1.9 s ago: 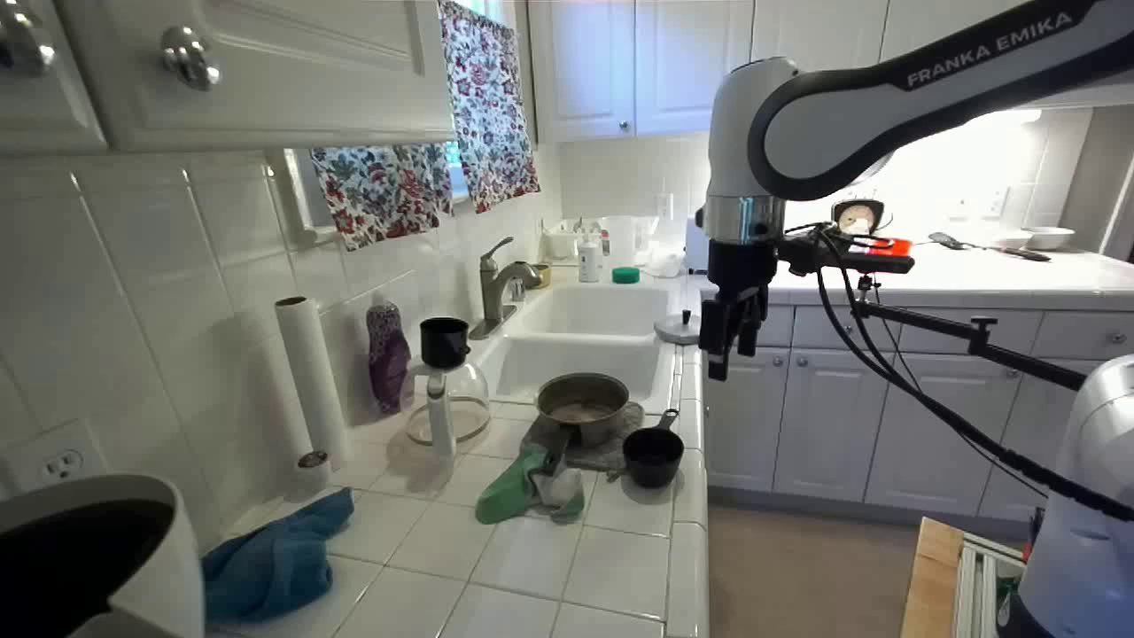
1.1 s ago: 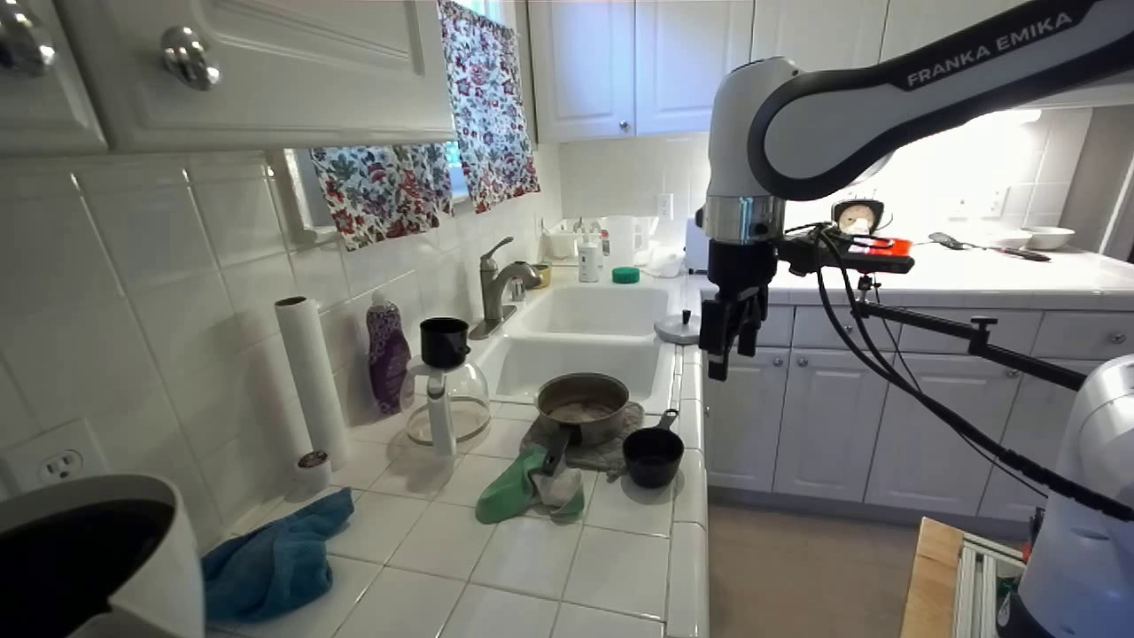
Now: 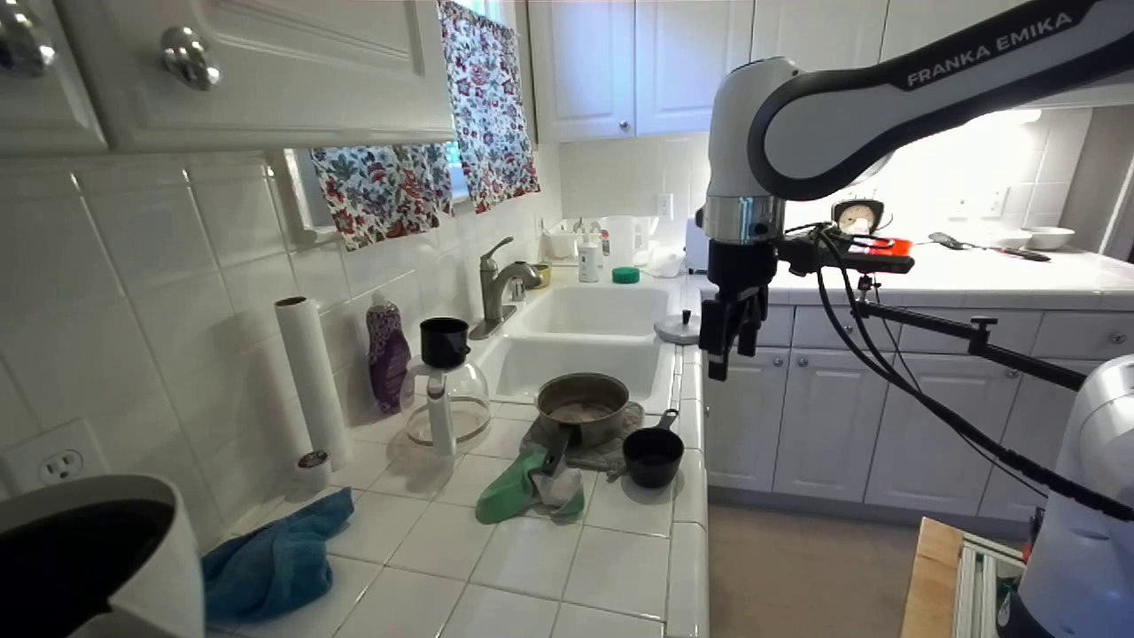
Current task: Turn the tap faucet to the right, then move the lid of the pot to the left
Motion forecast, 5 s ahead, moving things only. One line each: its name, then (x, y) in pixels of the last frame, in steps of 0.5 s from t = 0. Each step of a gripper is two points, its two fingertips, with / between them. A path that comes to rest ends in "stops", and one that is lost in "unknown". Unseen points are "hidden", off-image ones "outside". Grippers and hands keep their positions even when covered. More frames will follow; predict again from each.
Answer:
gripper: (745, 354)/(718, 376) (745, 354)/(718, 376) (745, 354)/(718, 376) (745, 352)/(718, 374) (769, 285)/(742, 296) (729, 236)/(701, 240) (666, 207)/(633, 204) (655, 201)/(622, 198) (636, 203)/(604, 203) (604, 220)/(574, 224) (591, 218)/(562, 224)

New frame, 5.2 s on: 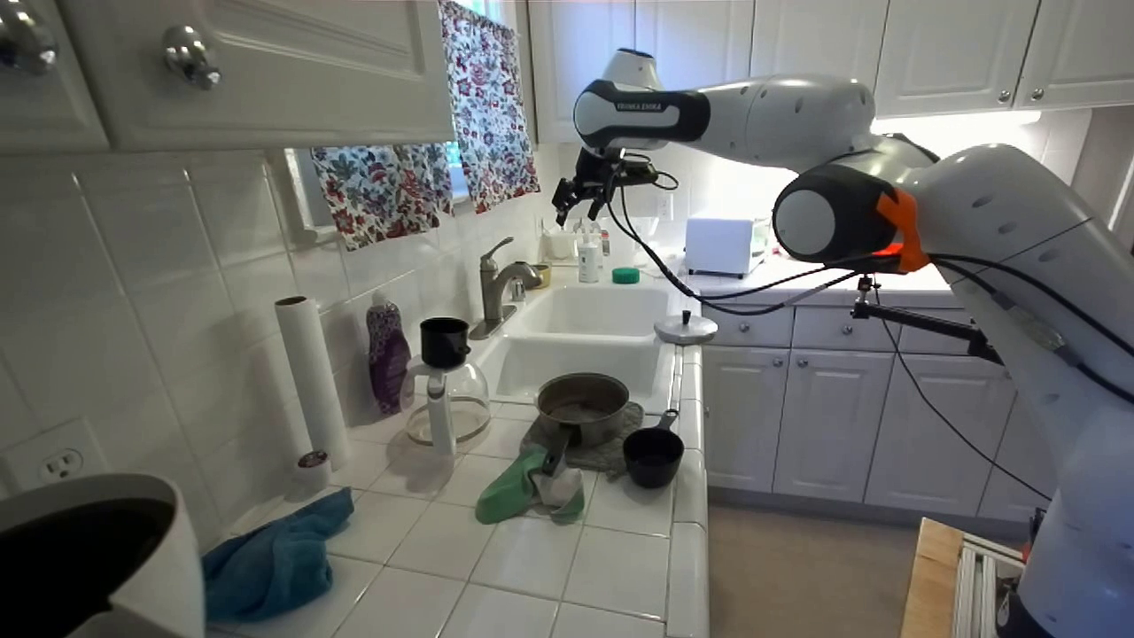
gripper: (591, 218)/(562, 224) (569, 242)/(541, 250) (561, 270)/(535, 283) (557, 264)/(531, 278) (554, 265)/(528, 279) (542, 274)/(515, 288) (544, 271)/(516, 284) (546, 275)/(524, 284) (555, 270)/(526, 280) (570, 268)/(539, 277) (600, 268)/(568, 277)

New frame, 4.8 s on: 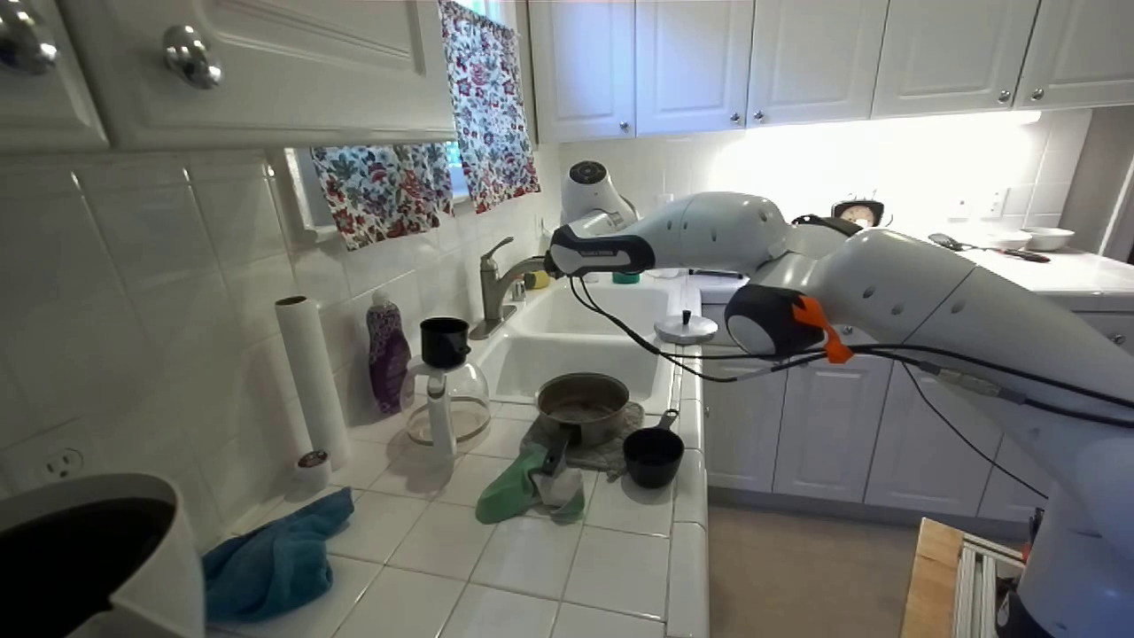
gripper: (589, 267)/(557, 276) (595, 276)/(563, 285) (553, 285)/(522, 298) (556, 279)/(533, 296) (556, 277)/(547, 285) (549, 275)/(549, 275) (556, 270)/(555, 270) (580, 262)/(579, 263) (587, 267)/(587, 267) (583, 267)/(583, 268) (628, 271)/(627, 271)

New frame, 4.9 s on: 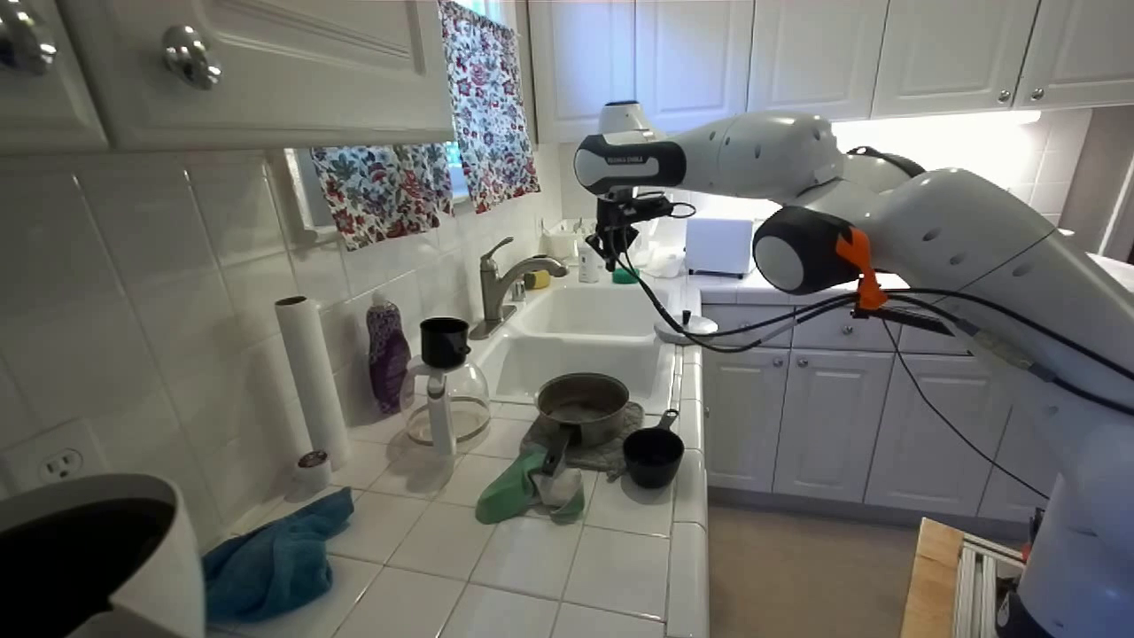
gripper: (612, 269)/(612, 269) (667, 293)/(667, 293) (719, 298)/(705, 299) (724, 289)/(691, 290) (709, 303)/(673, 301) (709, 312)/(674, 309) (696, 314)/(673, 312) (683, 313)/(675, 312) (681, 315)/(674, 315) (690, 318)/(664, 316) (686, 319)/(660, 317)

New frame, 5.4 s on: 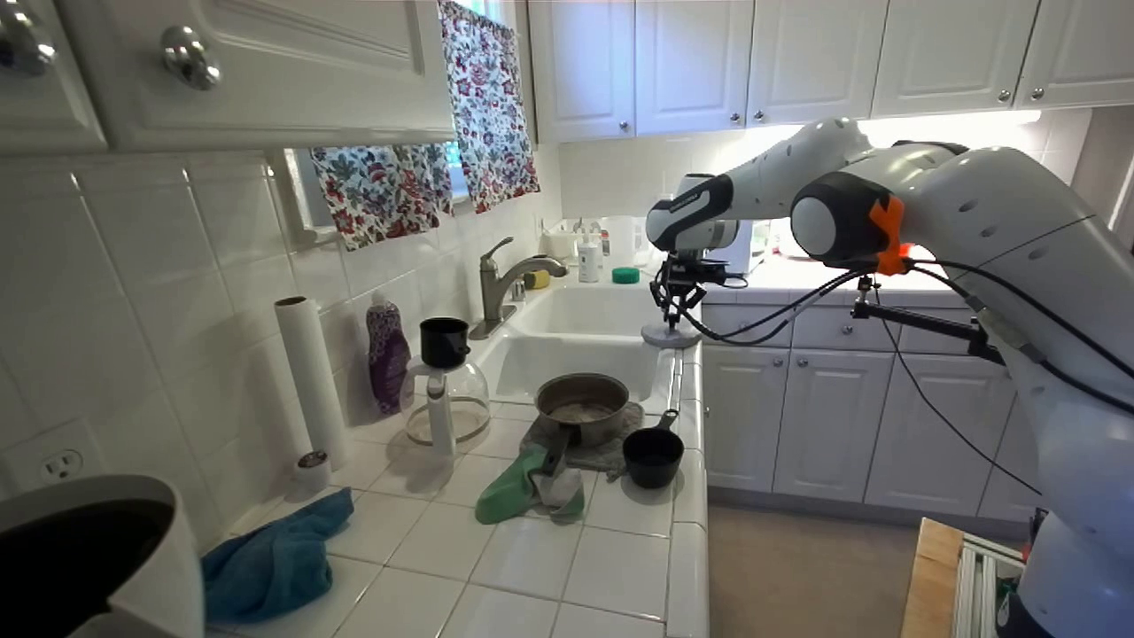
silver pot lid with black knob: (672, 333) (657, 329) (604, 310) (563, 295) (546, 301) (522, 311) (495, 325) (468, 339) (459, 350) (452, 361) (446, 370)
gripper: (678, 320)/(667, 320) (669, 318)/(659, 317) (604, 298)/(595, 300) (574, 280)/(566, 282) (565, 283)/(558, 286) (511, 307)/(506, 311) (468, 319)/(465, 325) (461, 326)/(458, 332) (466, 339)/(463, 344) (458, 357)/(456, 362) (449, 366)/(448, 372)

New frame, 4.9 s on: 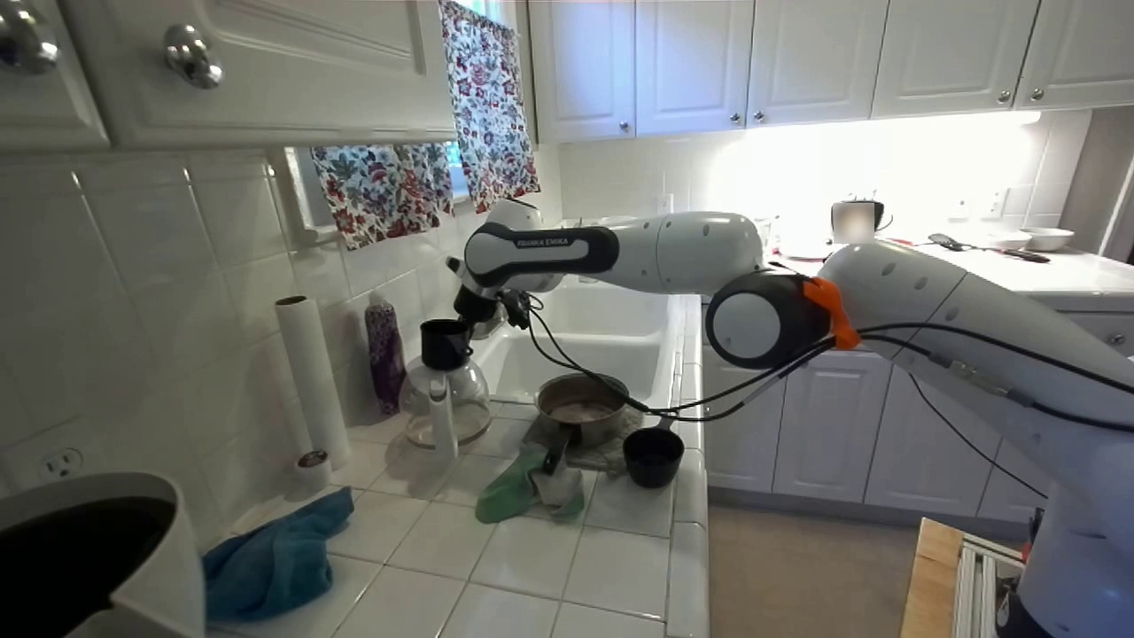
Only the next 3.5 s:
gripper: (449, 365)/(448, 371) (451, 364)/(449, 376) (454, 335)/(447, 354) (494, 294)/(475, 312) (509, 276)/(478, 290) (513, 277)/(480, 291) (562, 262)/(527, 273) (576, 252)/(538, 261)

